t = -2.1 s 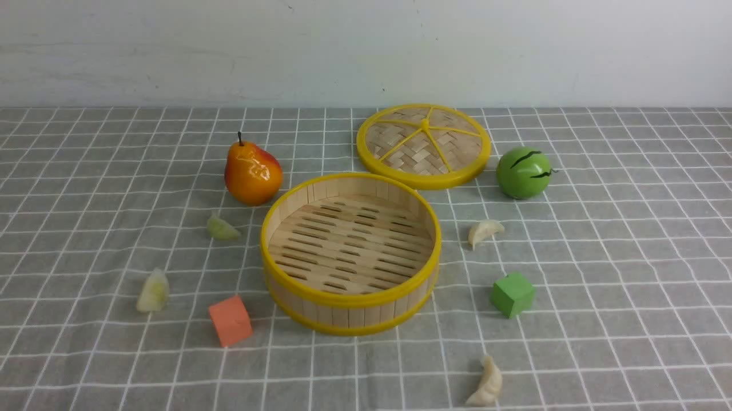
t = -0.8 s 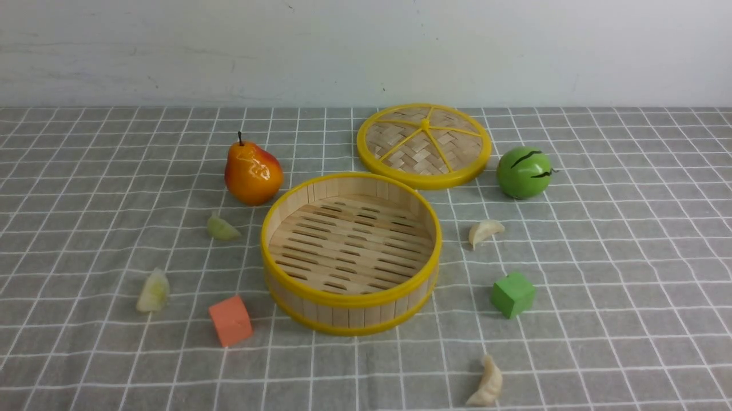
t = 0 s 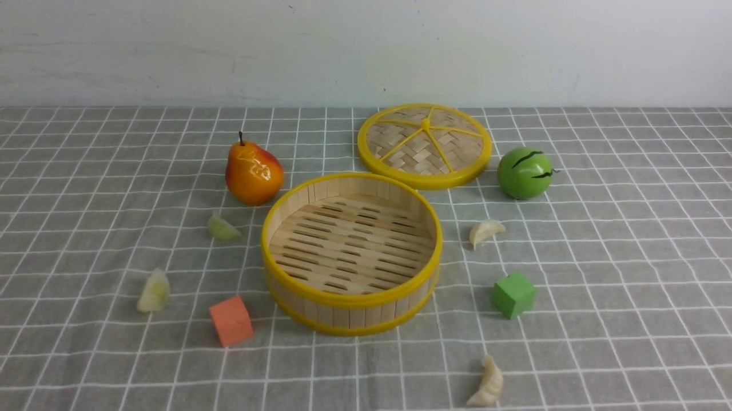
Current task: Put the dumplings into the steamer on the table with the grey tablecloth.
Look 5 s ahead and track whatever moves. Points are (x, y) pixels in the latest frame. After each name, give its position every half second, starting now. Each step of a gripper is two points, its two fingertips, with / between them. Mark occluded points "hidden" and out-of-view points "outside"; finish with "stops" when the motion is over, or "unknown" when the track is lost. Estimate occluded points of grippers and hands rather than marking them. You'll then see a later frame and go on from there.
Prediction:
bamboo steamer basket: (351, 252) (351, 252) (351, 252) (371, 247) (388, 243) stops
pale green dumpling: (223, 228) (223, 228) (223, 228) (223, 228) (223, 228) (222, 229) (218, 231) hidden hidden (355, 216) (355, 216)
pale green dumpling: (153, 292) (153, 292) (153, 292) (153, 292) (153, 292) (153, 292) (153, 292) (153, 292) (153, 292) (153, 292) (166, 274)
robot's left gripper: outside outside (212, 230)/(212, 230) (275, 271)/(275, 271) (255, 209)/(255, 209) (207, 211)/(247, 200) (213, 217)/(228, 214) (361, 185)/(376, 187) (343, 186)/(373, 190) (149, 195)/(183, 194) (138, 289)/(169, 286)
robot's right gripper: outside outside (607, 352)/(608, 351) (594, 352)/(596, 351) (589, 348)/(591, 348) (577, 344)/(579, 343) (575, 340)/(578, 338) (572, 330)/(576, 328) (570, 333)/(575, 331) (573, 349)/(578, 346) (564, 345)/(570, 342)

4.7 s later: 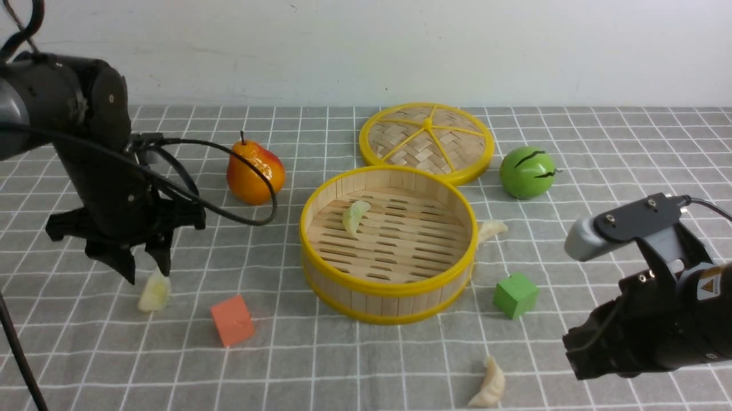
pale green dumpling: (153, 292) (174, 261) (209, 238) (299, 246) (352, 249) stops
white dumpling: (485, 233) (485, 233) (485, 233) (485, 233) (485, 233) (485, 233) (485, 233) (488, 236) (490, 172) (421, 208) (400, 218)
robot's left gripper: (140, 268)/(172, 264) (140, 296)/(168, 293) (233, 202)/(255, 199) (357, 229)/(378, 230) (345, 220)/(383, 226) (221, 38)/(221, 38) (72, 383)/(72, 383) outside (65, 403)/(65, 403) (72, 394)/(72, 394) (80, 399)/(80, 399)
robot's right gripper: (568, 347)/(573, 345) (563, 346)/(568, 343) (561, 340)/(568, 337) (560, 338)/(568, 335) (559, 328)/(570, 324) (515, 206)/(547, 208) (475, 208)/(506, 215) (473, 224)/(498, 232) (495, 171)/(509, 172) (391, 212)/(404, 212) (388, 158)/(428, 158)

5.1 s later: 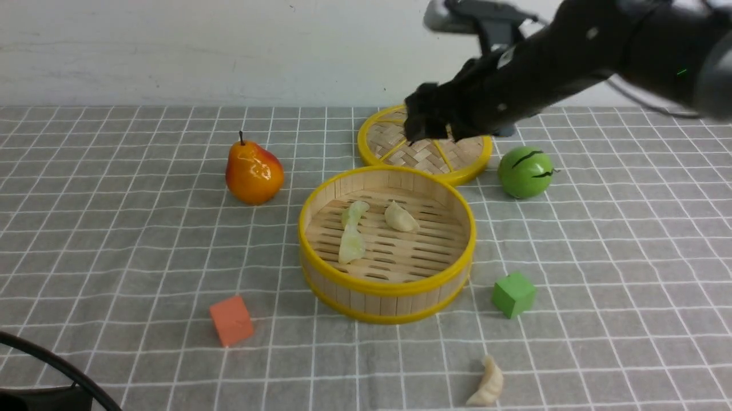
white dumpling: (487, 384) (462, 321) (436, 258) (411, 195) (403, 224) (397, 247) stops
robot's left gripper: (81, 400)/(81, 400) (86, 394)/(87, 394) (88, 399)/(89, 400) (84, 397)/(87, 398) (83, 394)/(87, 395) (82, 393)/(87, 395) (81, 395)/(87, 396) (81, 395)/(87, 396) (79, 396)/(87, 398) (78, 396)/(88, 398) (46, 401)/(57, 404)
robot's right gripper: (412, 131)/(454, 129) (478, 332)/(522, 337) (474, 390)/(490, 386) (392, 180)/(408, 174) (387, 238)/(409, 231) outside (650, 231)/(651, 231) (684, 406)/(685, 405) outside outside outside

